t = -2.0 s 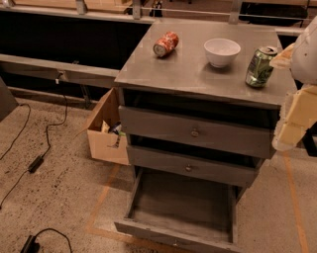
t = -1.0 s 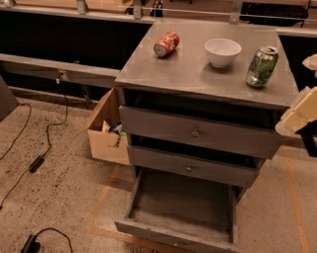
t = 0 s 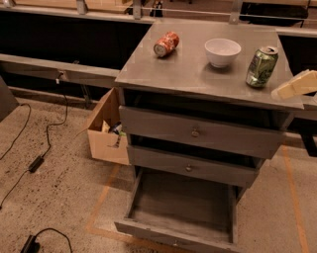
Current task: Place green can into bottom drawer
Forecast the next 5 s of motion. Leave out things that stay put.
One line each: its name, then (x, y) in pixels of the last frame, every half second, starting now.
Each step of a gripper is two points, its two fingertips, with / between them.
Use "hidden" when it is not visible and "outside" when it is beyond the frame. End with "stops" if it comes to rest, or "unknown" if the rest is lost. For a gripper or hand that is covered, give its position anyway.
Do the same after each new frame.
green can: (261, 67) (261, 67) (261, 67) (261, 67) (261, 67) (261, 67) (262, 67) (266, 60) (270, 61) (270, 67) (274, 72)
robot gripper: (274, 95)/(303, 74) (267, 89)/(296, 70) (261, 84)/(289, 67) (255, 82)/(280, 65) (246, 76)/(268, 60) (246, 70)/(260, 59) (251, 66)/(257, 58) (257, 58)/(263, 50) (262, 58)/(267, 50) (261, 65)/(267, 56) (264, 72)/(270, 62)

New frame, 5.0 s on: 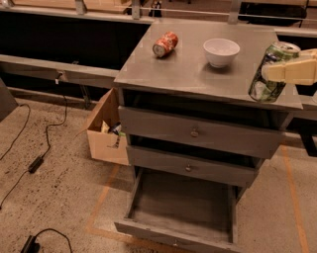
green can: (274, 72) (240, 104) (221, 128) (210, 149) (198, 169) (191, 181) (186, 186) (183, 201) (179, 212) (174, 211) (170, 208)
robot gripper: (264, 72)/(270, 62) (230, 107)/(239, 91) (211, 134)/(222, 114) (200, 155)/(210, 135) (188, 177)/(199, 156) (181, 188)/(190, 168) (177, 194)/(185, 174) (174, 209)/(182, 190) (171, 220)/(179, 203) (167, 218)/(174, 201) (163, 214)/(170, 199)

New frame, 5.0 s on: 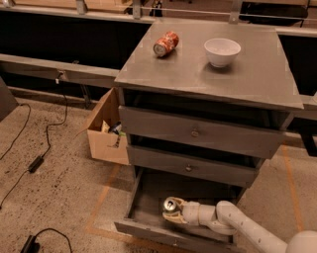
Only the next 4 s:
green can: (170, 208) (171, 204) (171, 200) (171, 197) (171, 199) (173, 201) (175, 203) stops
robot gripper: (163, 214)/(170, 199) (165, 211)/(171, 196) (166, 207)/(172, 192) (165, 202)/(173, 190) (164, 205)/(173, 191) (166, 210)/(178, 191) (170, 219)/(189, 185) (181, 214)/(193, 191) (195, 207)/(199, 200)

